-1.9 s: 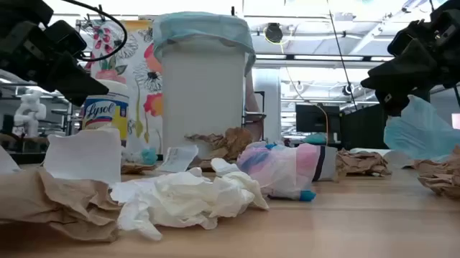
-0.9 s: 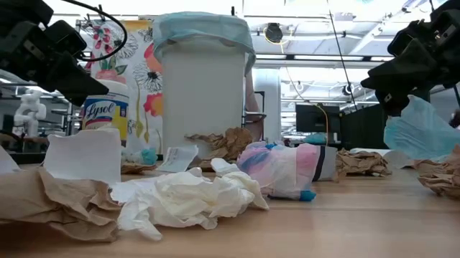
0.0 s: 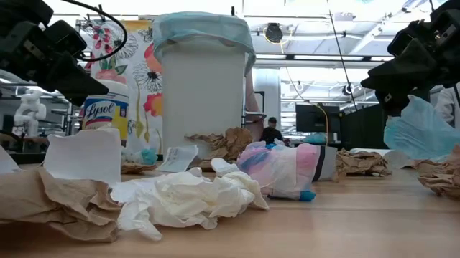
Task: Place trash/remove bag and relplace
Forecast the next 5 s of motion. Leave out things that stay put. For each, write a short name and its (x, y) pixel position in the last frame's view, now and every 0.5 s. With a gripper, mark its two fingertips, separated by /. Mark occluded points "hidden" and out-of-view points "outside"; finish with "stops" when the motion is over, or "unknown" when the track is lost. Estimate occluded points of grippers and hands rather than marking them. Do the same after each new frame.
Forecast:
robot's left gripper: (106, 94)/(106, 94) (106, 94)/(106, 94) (106, 94)/(106, 94) (106, 94)/(106, 94) (106, 94)/(106, 94) (106, 94)/(106, 94) (106, 94)/(106, 94) (106, 94)/(106, 94) (106, 94)/(106, 94) (116, 72)/(116, 72) (113, 72)/(113, 71)

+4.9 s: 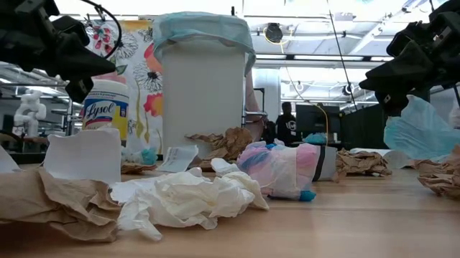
robot's left gripper: (115, 71)/(115, 71) (113, 73)/(113, 73) (111, 72)/(111, 71) (102, 51)/(101, 50) (95, 17)/(95, 17) (107, 31)/(108, 31) (116, 53)/(118, 51) (108, 82)/(116, 78) (89, 127)/(98, 123) (80, 153)/(90, 151) (76, 163)/(77, 162)

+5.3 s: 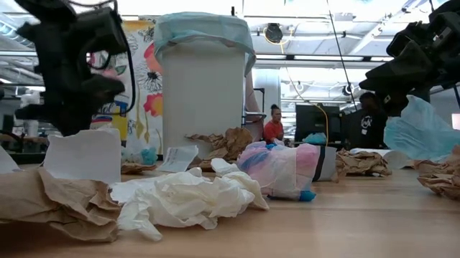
small pink wad: hidden hidden (56, 161) (56, 161) (56, 161) hidden (65, 116) (105, 25) (150, 1) (202, 4) hidden
robot's left gripper: (82, 149)/(82, 149) (66, 75)/(66, 75) (83, 50)/(83, 50) (65, 92)/(74, 90) (57, 138)/(66, 139) (51, 172)/(58, 172) (57, 111)/(57, 111) (106, 26)/(106, 26) outside (198, 7)/(201, 3) (191, 18)/(198, 10)

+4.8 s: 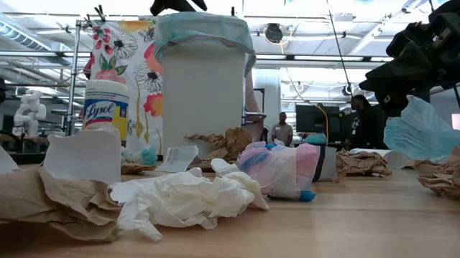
small white wad: (122, 155) (122, 155) (122, 155) (122, 155) (122, 155) (122, 155) (121, 155) (116, 143) (108, 91) (135, 33) (185, 11)
robot's left gripper: (200, 16)/(206, 9) (151, 18)/(159, 13) (106, 42)/(116, 38) (102, 107)/(113, 103) (109, 133)/(120, 128) (114, 147)/(126, 143) (114, 164)/(123, 163) (100, 153)/(101, 152) (102, 95)/(102, 95) (137, 26)/(138, 26) (192, 5)/(194, 2)

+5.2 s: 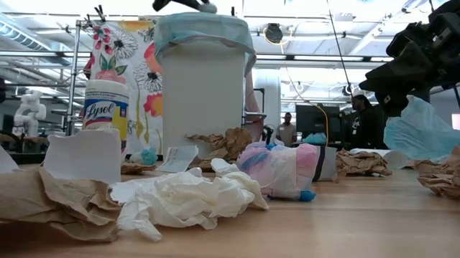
flat brown paper scrap: (128, 168) (128, 168) (128, 168) (128, 168) (128, 168) (128, 169) (130, 169) (114, 108) (98, 46) (138, 11) (188, 11)
robot's left gripper: (204, 10)/(208, 3) (185, 6)/outside (115, 30)/(124, 23) (111, 74)/(109, 68) (118, 113)/(112, 112) (122, 150)/(116, 153) (130, 173)/(127, 174) (90, 158)/(90, 158) (84, 55)/(84, 55) (158, 2)/(158, 2) (205, 21)/(205, 21)

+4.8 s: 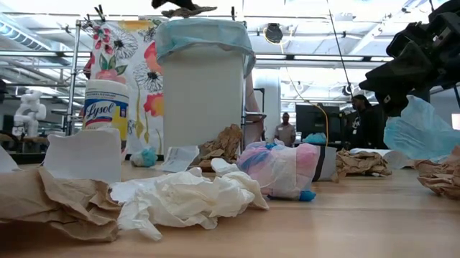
robot's left gripper: (195, 8)/(195, 8) (211, 33)/(212, 31) (210, 37)/(214, 32) (212, 30)/(219, 23) (217, 17)/(224, 7) (218, 6)/outside outside outside (155, 60)/(172, 48) (134, 133)/(147, 127) (93, 116)/(100, 110)
robot's right gripper: (365, 79)/(360, 87) (365, 79)/(360, 87) (365, 79)/(360, 87) (365, 79)/(360, 87) (365, 79)/(360, 87) (365, 79)/(360, 87) (365, 79)/(360, 87) (365, 78)/(360, 87) (363, 76)/(359, 86) (363, 82)/(362, 89) (348, 120)/(354, 128)

